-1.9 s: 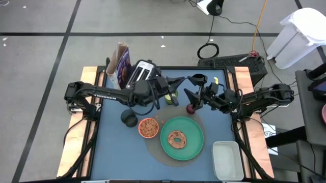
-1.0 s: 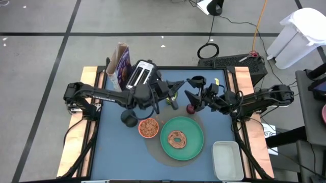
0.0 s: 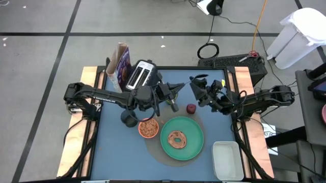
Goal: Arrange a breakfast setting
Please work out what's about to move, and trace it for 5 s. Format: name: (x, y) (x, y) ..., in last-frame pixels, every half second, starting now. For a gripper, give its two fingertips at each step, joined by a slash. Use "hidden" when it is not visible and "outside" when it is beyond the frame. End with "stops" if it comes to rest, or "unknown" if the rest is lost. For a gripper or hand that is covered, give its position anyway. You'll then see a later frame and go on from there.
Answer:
metal spoon: (191, 81) (192, 84) (193, 85) (191, 84) (188, 86) (187, 88) (187, 88) (187, 88) (180, 86) (167, 83) (147, 96)
robot's left gripper: (185, 87)/(185, 88) (185, 91)/(185, 91) (185, 91)/(185, 91) (183, 89)/(185, 93) (181, 87)/(183, 91) (181, 89)/(182, 93) (180, 91)/(181, 92) (181, 92)/(181, 92) (180, 91)/(180, 91) (174, 86)/(174, 86) (144, 94)/(144, 94)
robot's right gripper: (191, 79)/(191, 74) (190, 78)/(190, 76) (189, 78)/(189, 78) (187, 79)/(187, 79) (184, 82)/(184, 82) (183, 84)/(183, 84) (183, 84)/(183, 84) (183, 84)/(183, 84) (182, 86)/(182, 84) (179, 91)/(180, 85) (178, 91)/(180, 85)

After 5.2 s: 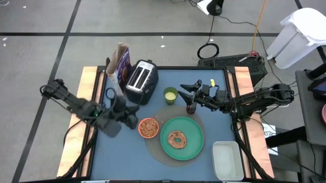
metal spoon: (136, 106) (139, 125) (137, 138) (134, 141) (130, 142) (128, 141) (127, 141) (128, 139) (129, 140) (130, 142) (133, 143)
robot's left gripper: (140, 106)/(140, 106) (136, 137)/(136, 137) (134, 153)/(134, 153) (133, 151)/(133, 151) (129, 151)/(129, 151) (127, 149)/(127, 149) (125, 149)/(125, 149) (127, 146)/(128, 146) (129, 144)/(129, 144) (129, 150)/(129, 150) (132, 150)/(132, 150)

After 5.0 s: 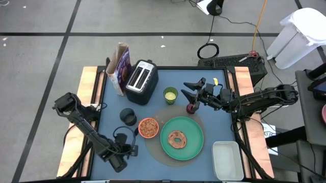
robot's left gripper: (132, 150)/(132, 150) (132, 149)/(133, 149) (132, 149)/(134, 149) (131, 147)/(135, 148) (135, 146)/(139, 147) (138, 132)/(140, 135) (123, 97)/(124, 102) (111, 89)/(111, 94) (110, 90)/(110, 95) (114, 94)/(115, 100) (117, 95)/(118, 101)
robot's right gripper: (182, 89)/(184, 83) (182, 89)/(184, 83) (182, 89)/(184, 83) (182, 89)/(184, 83) (184, 89)/(186, 83) (196, 93)/(197, 86) (210, 92)/(210, 85) (208, 96)/(209, 89) (208, 100)/(208, 93) (209, 98)/(209, 93) (209, 96)/(209, 95)

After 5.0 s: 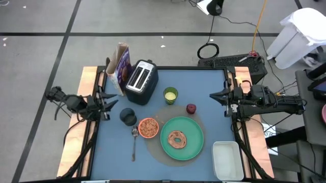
robot's left gripper: (117, 95)/(118, 101) (121, 92)/(123, 97) (122, 92)/(124, 97) (124, 94)/(125, 99) (124, 94)/(126, 99) (124, 94)/(126, 99) (126, 99)/(127, 104) (127, 109)/(126, 114) (127, 107)/(127, 112) stops
robot's right gripper: (209, 96)/(209, 95) (208, 97)/(208, 97) (202, 102)/(202, 102) (201, 104)/(201, 104) (204, 104)/(204, 104) (203, 107)/(203, 107) stops

